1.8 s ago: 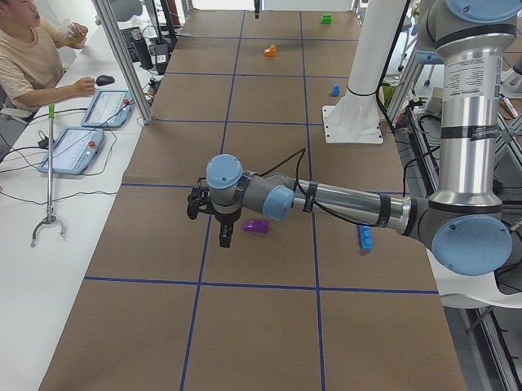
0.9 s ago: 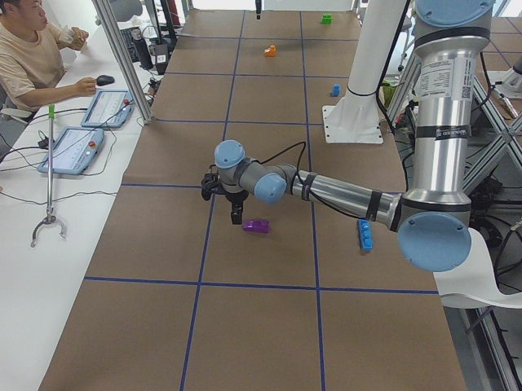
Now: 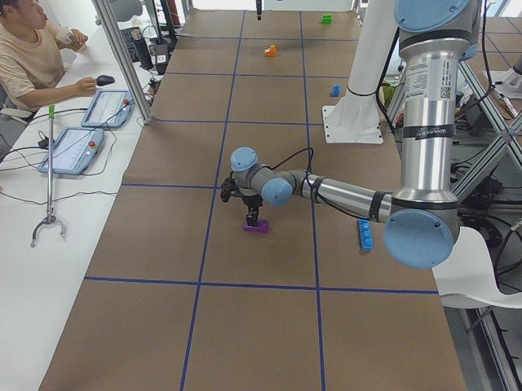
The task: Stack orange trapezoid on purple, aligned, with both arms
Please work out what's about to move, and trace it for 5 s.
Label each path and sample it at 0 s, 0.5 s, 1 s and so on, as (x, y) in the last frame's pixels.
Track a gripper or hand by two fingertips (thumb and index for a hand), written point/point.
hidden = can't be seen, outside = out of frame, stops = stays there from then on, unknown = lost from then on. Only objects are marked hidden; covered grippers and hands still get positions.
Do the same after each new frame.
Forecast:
purple trapezoid block: (256, 226) (256, 226) (251, 205) (245, 181) (245, 160) (249, 142) (253, 124) (255, 116) stops
clear plastic drink cup: (69, 38) (79, 33) hidden hidden hidden hidden hidden hidden hidden hidden hidden
left gripper: (252, 226)/(253, 219) (253, 235)/(254, 226) (248, 213)/(248, 206) (241, 186)/(242, 181) (242, 164)/(243, 160) (247, 145)/(248, 142) (253, 126)/(253, 123) (256, 118)/(256, 114) stops
hand on the left: (72, 32)/(68, 43) (73, 32)/(83, 35) (84, 28)/(93, 28) (96, 23)/(102, 21) (100, 28)/(105, 27) (97, 41)/(103, 41) (94, 53)/(101, 55) (93, 60)/(100, 63) stops
hand on the right: (93, 81)/(95, 85) (93, 81)/(95, 85) (93, 81)/(95, 85) (92, 81)/(95, 85) (93, 80)/(97, 83) (96, 79)/(100, 81) (98, 77)/(104, 79) stops

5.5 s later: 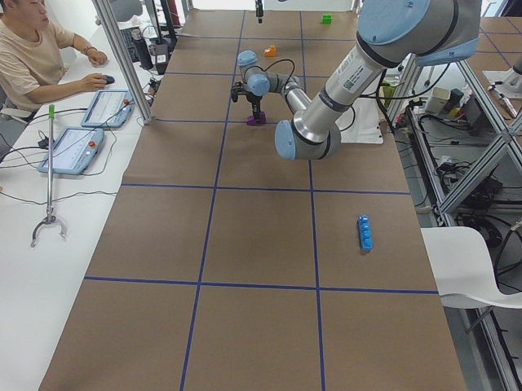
orange trapezoid block: (270, 51) (270, 51) (270, 51) (270, 51) (270, 51) (269, 51) (266, 50) (261, 58) hidden hidden hidden
left gripper: (257, 122)/(257, 116) (254, 114)/(254, 109) (252, 111)/(253, 106) (252, 110)/(253, 105) (252, 110)/(253, 105) (252, 109)/(253, 104) (252, 112)/(253, 107) (253, 132)/(254, 127) (252, 144)/(253, 138) (251, 153)/(252, 147) (250, 159)/(251, 153)
right gripper: (260, 24)/(260, 21) (262, 32)/(262, 29) (264, 44)/(264, 41) (266, 48)/(266, 45) (267, 50)/(267, 47) (269, 52)/(269, 49) (266, 51)/(266, 49) (261, 59)/(261, 57) (262, 74)/(262, 72) (263, 89)/(263, 86) (264, 99)/(264, 96)

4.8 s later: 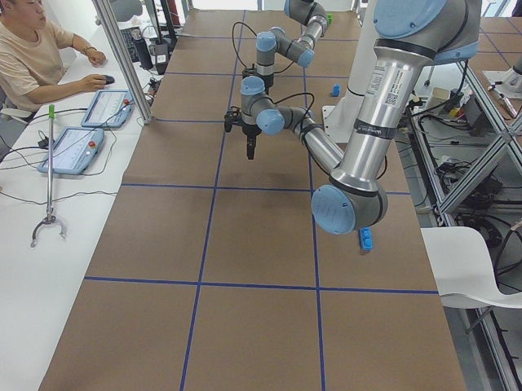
left gripper: (250, 159)/(251, 153) (250, 159)/(251, 153) (250, 160)/(251, 154) (250, 159)/(251, 154) (250, 159)/(251, 153) (251, 159)/(251, 153) (251, 158)/(252, 152) (251, 158)/(252, 152) (251, 157)/(252, 151) (251, 156)/(252, 150) (242, 171)/(244, 165)
right gripper: (264, 99)/(264, 95) (264, 99)/(264, 96) (263, 100)/(263, 97) (262, 103)/(262, 100) (262, 107)/(262, 104) (262, 110)/(262, 106) (262, 111)/(262, 107) (262, 112)/(262, 108) (261, 108)/(261, 104) (260, 94)/(260, 89) (258, 72)/(258, 68)

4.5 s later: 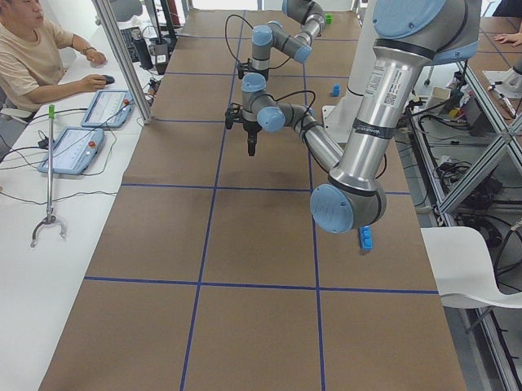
left gripper: (251, 156)/(252, 150) (242, 173)/(243, 167) (227, 199)/(229, 192) (204, 239)/(208, 232) (202, 249)/(206, 241) (201, 258)/(204, 250) (201, 269)/(205, 261) (204, 282)/(207, 273) (205, 281)/(208, 272) (206, 278)/(210, 269) (208, 277)/(211, 268)
right gripper: (259, 93)/(259, 88) (257, 70)/(258, 66) (256, 45)/(257, 42) (257, 17)/(257, 15) (259, 15)/(259, 12) (261, 12)/(261, 9) stops

